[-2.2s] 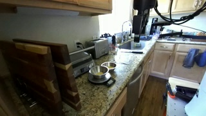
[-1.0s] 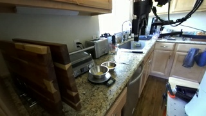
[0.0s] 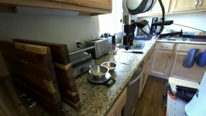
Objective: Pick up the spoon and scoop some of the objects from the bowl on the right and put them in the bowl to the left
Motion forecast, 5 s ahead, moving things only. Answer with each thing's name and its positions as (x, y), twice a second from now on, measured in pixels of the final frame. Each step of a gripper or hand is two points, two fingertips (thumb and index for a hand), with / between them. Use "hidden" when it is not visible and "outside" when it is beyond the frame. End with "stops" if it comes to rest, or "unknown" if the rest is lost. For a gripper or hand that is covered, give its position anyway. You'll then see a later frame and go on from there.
gripper: (131, 46)/(127, 50) (130, 46)/(126, 50) (129, 46)/(124, 49) (125, 49)/(120, 53) (124, 52)/(119, 55) (123, 53)/(119, 56) (120, 57)/(117, 61) (119, 58)/(116, 62) (119, 60)/(116, 63) (118, 61)/(116, 62) (118, 62)/(117, 62)

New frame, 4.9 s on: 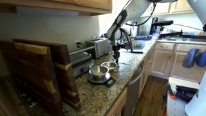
metal spoon: (120, 62) (120, 62) (120, 62) (120, 62) (120, 62) (120, 62) (120, 62) (120, 62) (120, 60) (121, 56) (122, 52)
gripper: (118, 62)/(117, 62) (118, 62)/(117, 62) (117, 58)/(117, 58) (118, 57)/(117, 58) (118, 57)/(116, 60) (119, 59)/(116, 62) (119, 61)/(117, 63) (118, 62)/(118, 63) (118, 61)/(118, 62) (118, 57)/(118, 57) (120, 52)/(120, 52)

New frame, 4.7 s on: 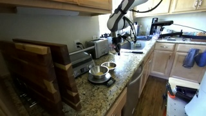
metal spoon: (121, 54) (123, 51) (124, 51) (123, 52) (122, 53) (121, 55) (119, 56) (118, 57) (117, 58) (115, 59) (115, 60)
gripper: (119, 55)/(119, 55) (121, 52)/(120, 52) (121, 52)/(121, 53) (121, 53)/(121, 53) (119, 54)/(119, 54) (120, 56)/(120, 57) (119, 59)/(119, 60) (118, 59)/(118, 59) (116, 59)/(116, 59) stops

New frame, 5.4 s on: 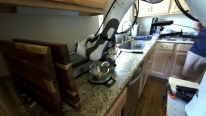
metal spoon: (114, 61) (114, 61) (114, 62) (115, 64) (115, 63) (114, 63) (115, 61) (114, 59) (112, 58) (110, 57) (107, 58)
spoonful of yellow food pieces: (110, 67) (109, 67) (109, 67) (108, 67) (107, 67) (107, 66) (106, 64) (105, 61) (103, 61) (101, 61) (99, 63)
gripper: (114, 61)/(114, 62) (113, 62)/(113, 62) (114, 64)/(114, 64) (115, 65)/(115, 65) (115, 65)/(115, 66) (113, 63)/(113, 63) (114, 61)/(114, 61) (114, 60)/(114, 60) (113, 57)/(113, 57) (110, 56)/(110, 57) (106, 58)/(107, 59)

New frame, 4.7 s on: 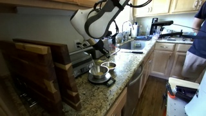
metal spoon: (108, 57) (106, 59) (105, 61) (105, 61) (105, 61) (105, 61) (104, 60) (103, 60) (102, 56) (103, 57) (104, 59)
spoonful of yellow food pieces: (100, 61) (98, 64) (97, 66) (97, 66) (97, 67) (97, 66) (96, 66) (96, 66) (99, 73) stops
gripper: (108, 57)/(108, 57) (106, 60)/(106, 60) (104, 61)/(104, 62) (103, 62)/(103, 62) (104, 62)/(104, 63) (102, 61)/(103, 62) (100, 60)/(100, 60) (99, 58)/(99, 59) (99, 55)/(99, 56) (99, 54)/(99, 55) (101, 62)/(101, 63)

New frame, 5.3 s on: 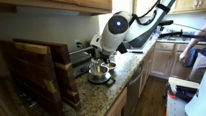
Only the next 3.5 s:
metal spoon: (104, 60) (110, 59) (112, 56) (113, 53) (116, 56) (119, 58) (119, 62) (119, 63)
human hand: (184, 62)/(181, 63) (192, 64)/(188, 66) (192, 64)/(188, 66) (191, 64)/(187, 66) (191, 64)/(187, 66) (190, 63)/(187, 65) (188, 63)/(185, 65) (189, 62)/(186, 65)
gripper: (101, 59)/(102, 60) (109, 58)/(109, 58) (111, 55)/(111, 56) (113, 53)/(113, 53) (116, 54)/(116, 54) (118, 58)/(118, 58) (118, 62)/(118, 62) (117, 62)/(116, 63)

